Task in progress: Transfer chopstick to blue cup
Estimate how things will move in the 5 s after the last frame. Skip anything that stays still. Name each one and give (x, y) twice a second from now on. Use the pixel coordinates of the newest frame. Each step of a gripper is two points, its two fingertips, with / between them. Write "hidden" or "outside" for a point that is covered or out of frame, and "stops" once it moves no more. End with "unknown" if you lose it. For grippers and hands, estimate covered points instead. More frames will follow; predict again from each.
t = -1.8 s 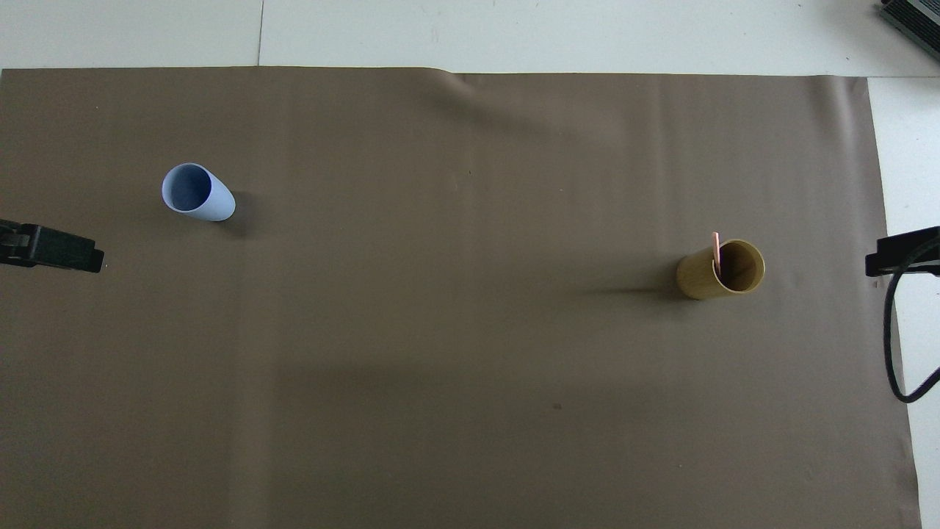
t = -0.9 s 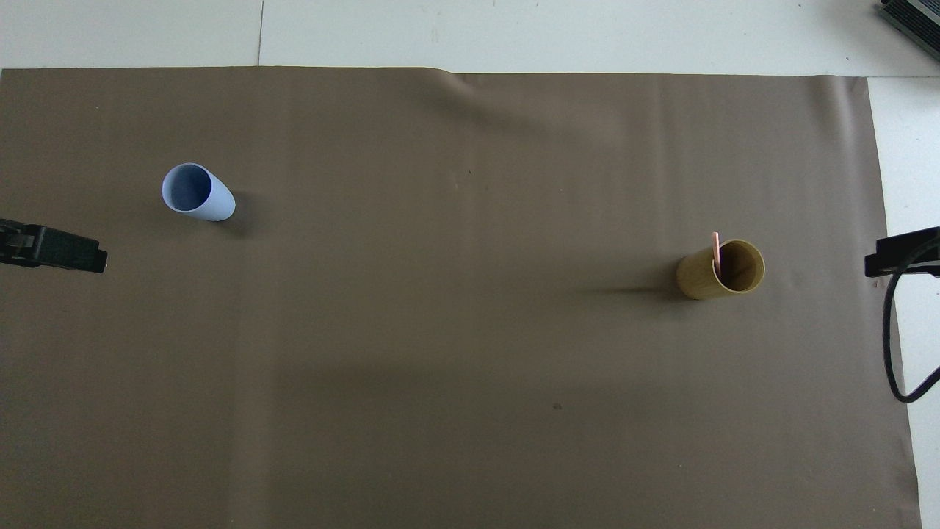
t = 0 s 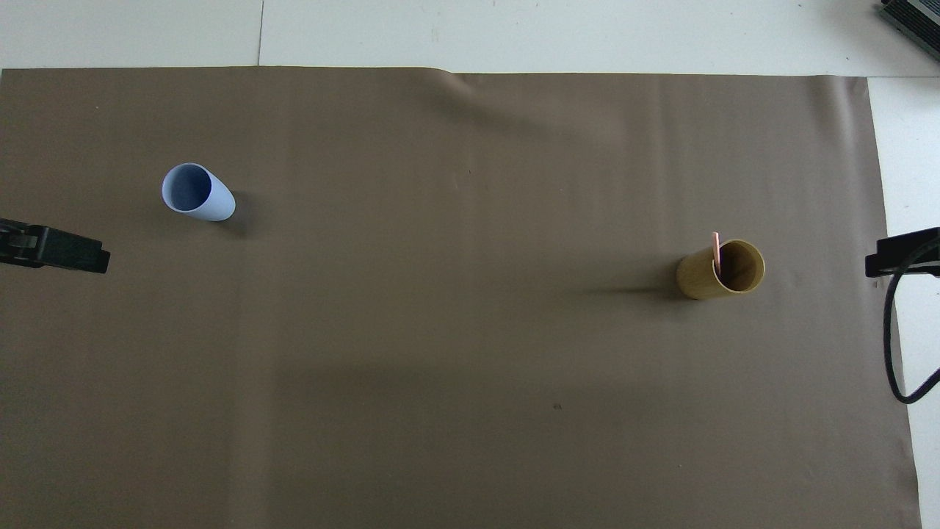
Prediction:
blue cup: (198, 193) (198, 193) (198, 193) (198, 193) (198, 193) (198, 193) (198, 193) (198, 193) (198, 193) (198, 194) (244, 195)
robot's left gripper: (99, 259)/(12, 249) (99, 259)/(12, 249) (99, 259)/(12, 249) (100, 240)/(14, 230) (133, 192)/(56, 185) (151, 163)/(86, 160) (176, 175)/(120, 174) (198, 198)/(145, 196) (186, 199)/(174, 199) (189, 194)/(187, 194) (308, 213)/(305, 213)

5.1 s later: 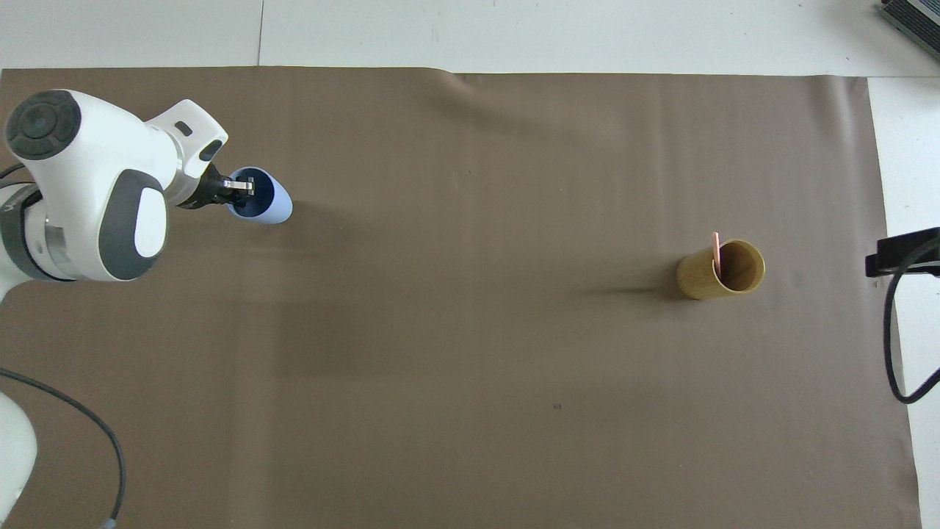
blue cup: (258, 195) (416, 253) (454, 286) (461, 292) stops
pink chopstick: (717, 260) (717, 260) (717, 260) (717, 260) (717, 260) (717, 260) (717, 260) (717, 260) (718, 262) (720, 261) (755, 260)
robot's left gripper: (337, 225)/(335, 225) (425, 275)/(422, 275) (445, 287)/(432, 288) (422, 272)/(363, 275) (259, 234)/(187, 232) (149, 249)/(66, 243) (122, 256)/(38, 246) stops
robot's right gripper: outside/(873, 266) outside/(872, 266) outside/(869, 266) (926, 259)/(841, 260) (825, 241)/(766, 278) (759, 237)/(722, 284) (738, 234)/(704, 280) (723, 243)/(702, 271) (718, 254)/(712, 261) (724, 249)/(720, 253) (757, 246)/(753, 250)

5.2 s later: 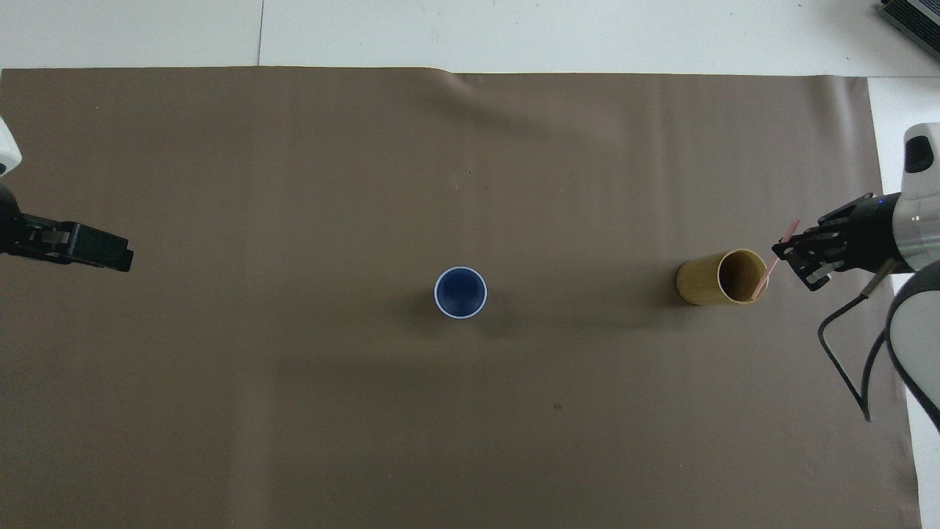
pink chopstick: (775, 260) (738, 256) (603, 260) (501, 264) (464, 265) (463, 271) (466, 271) stops
robot's right gripper: (784, 246)/(779, 250) (758, 242)/(753, 246) (601, 247)/(595, 250) (487, 260)/(480, 262) (469, 244)/(462, 246) (469, 264)/(463, 265) (495, 256)/(441, 273) (544, 225)/(480, 238) (689, 216)/(612, 217) (777, 213)/(692, 206) (913, 246)/(827, 220)

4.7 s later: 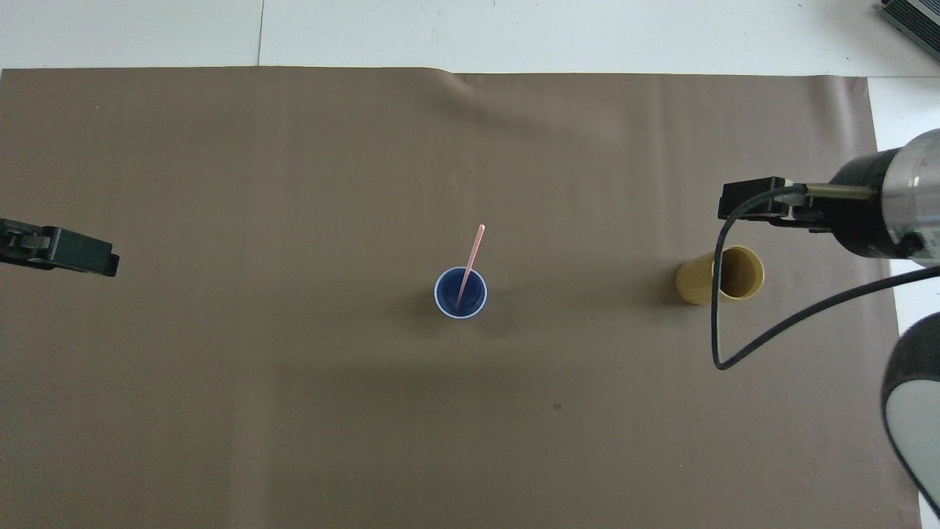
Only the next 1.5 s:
robot's right gripper: (818, 222)/(733, 208) outside/(869, 236) outside/(869, 263) (915, 275)/(829, 268)

